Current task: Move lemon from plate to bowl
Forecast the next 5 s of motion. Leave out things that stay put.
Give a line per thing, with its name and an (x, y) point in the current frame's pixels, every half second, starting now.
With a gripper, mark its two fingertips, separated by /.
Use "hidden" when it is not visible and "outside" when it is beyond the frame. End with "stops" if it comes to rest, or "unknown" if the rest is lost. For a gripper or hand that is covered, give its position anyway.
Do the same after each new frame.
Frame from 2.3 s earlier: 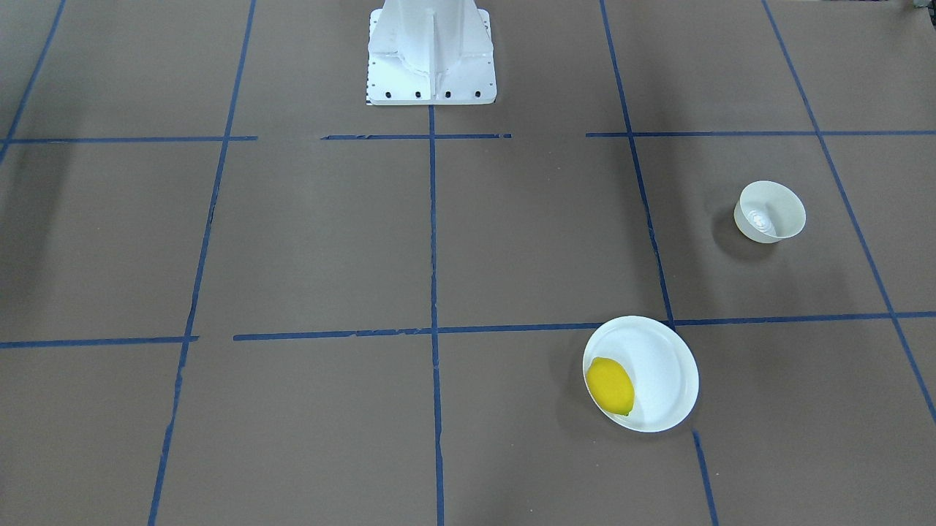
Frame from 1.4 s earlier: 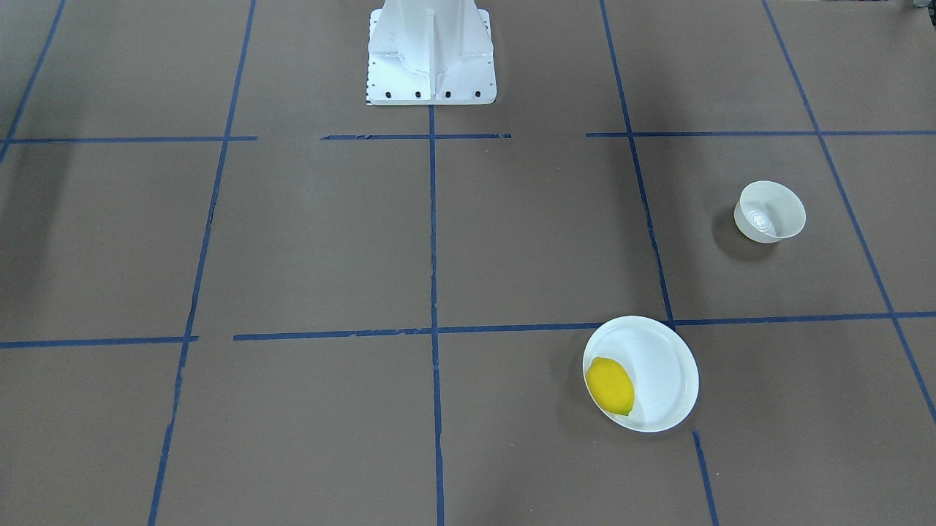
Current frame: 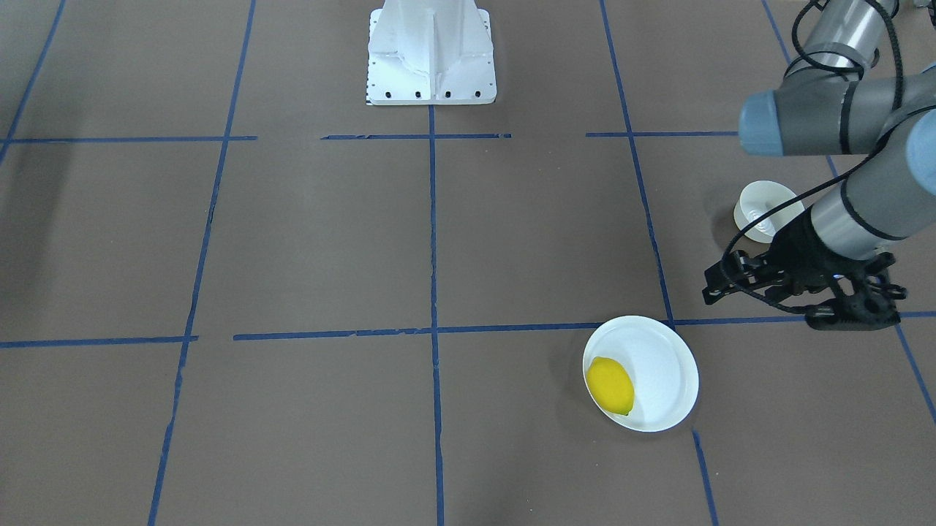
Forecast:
yellow lemon: (610, 386) (610, 386) (610, 386) (610, 386) (610, 386) (630, 389) (709, 344) (801, 287) (807, 252) (801, 220) (794, 194)
robot's left gripper: (767, 301)/(710, 299) (688, 330)/(636, 346) (656, 363)/(608, 384) (638, 380)/(591, 399) (628, 380)/(589, 395) (635, 384)/(601, 397) (716, 367)/(677, 376) (816, 294)/(771, 295) (860, 203)/(819, 204) (839, 181)/(804, 184) (798, 198)/(767, 200)

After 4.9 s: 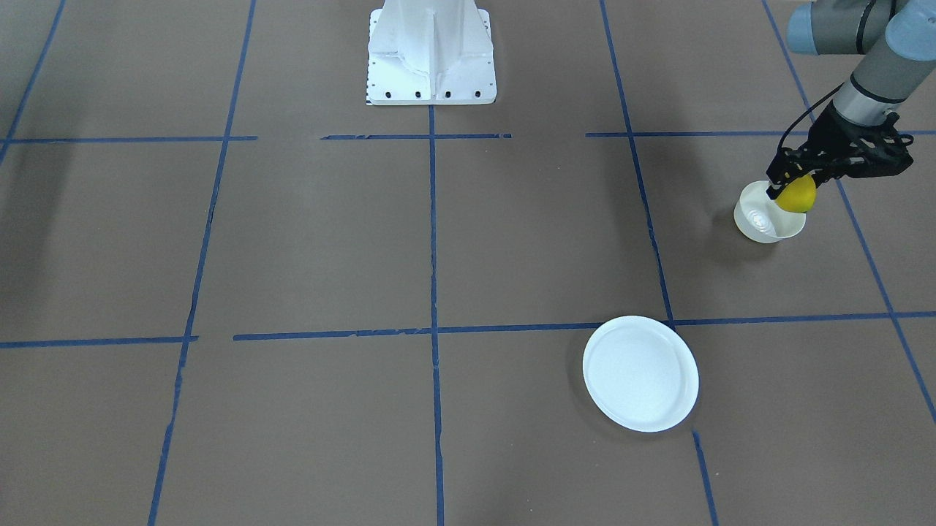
yellow lemon: (796, 193) (785, 201) (774, 209) stops
robot's left gripper: (801, 195)/(770, 198) (786, 205)/(756, 207) (789, 206)/(753, 209) (794, 203)/(750, 204) (871, 197)/(818, 192) outside/(935, 156) outside stops

